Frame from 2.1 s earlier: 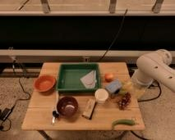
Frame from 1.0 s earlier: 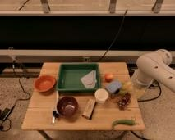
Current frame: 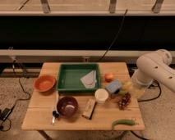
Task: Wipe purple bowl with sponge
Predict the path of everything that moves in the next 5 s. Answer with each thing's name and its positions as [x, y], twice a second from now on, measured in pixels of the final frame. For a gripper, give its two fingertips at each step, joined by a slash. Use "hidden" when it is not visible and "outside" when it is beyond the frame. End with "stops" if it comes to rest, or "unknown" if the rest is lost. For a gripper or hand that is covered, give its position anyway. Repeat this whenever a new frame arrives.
blue sponge: [114, 87] [114, 87] [114, 87] [114, 87] [114, 87] [114, 87] [113, 86] [111, 85] [107, 82] [103, 83] [102, 84]
robot's right gripper: [133, 100]/[129, 84] [129, 94]/[124, 79] [123, 91]/[116, 78] [117, 93]/[110, 80] [115, 94]/[107, 82] [114, 95]/[107, 83] [112, 92]/[109, 86] [111, 88]/[111, 87] [107, 85]/[107, 84] [101, 87]/[101, 86] [101, 87]/[100, 86]

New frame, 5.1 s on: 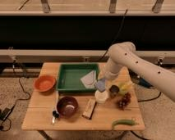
blue sponge: [102, 84] [97, 87] [80, 94] [68, 103] [67, 109] [62, 112] [57, 116] [64, 113] [68, 108] [61, 106] [58, 113]
robot's right gripper: [101, 87]/[100, 86] [98, 89]/[97, 88] [79, 95]/[78, 95] [68, 105]/[67, 104] [68, 109]/[67, 108] [62, 110]/[61, 110] [58, 117]/[56, 117] [66, 118]/[65, 117] [69, 108]/[68, 108] [62, 106]/[61, 105] [58, 114]/[56, 113]

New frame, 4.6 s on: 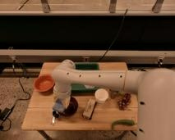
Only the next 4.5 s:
blue sponge: [59, 106] [58, 115] [66, 110] [67, 106] [62, 106] [59, 110] [65, 111] [66, 108] [67, 108] [68, 108]
robot's right gripper: [60, 107]/[59, 107] [58, 115]/[57, 115] [67, 114]/[66, 113] [70, 105]/[68, 105] [61, 106]/[60, 106] [59, 111]/[57, 111] [67, 113]/[64, 112] [73, 112]/[60, 107] [76, 110]/[56, 103] [76, 110]/[56, 103]

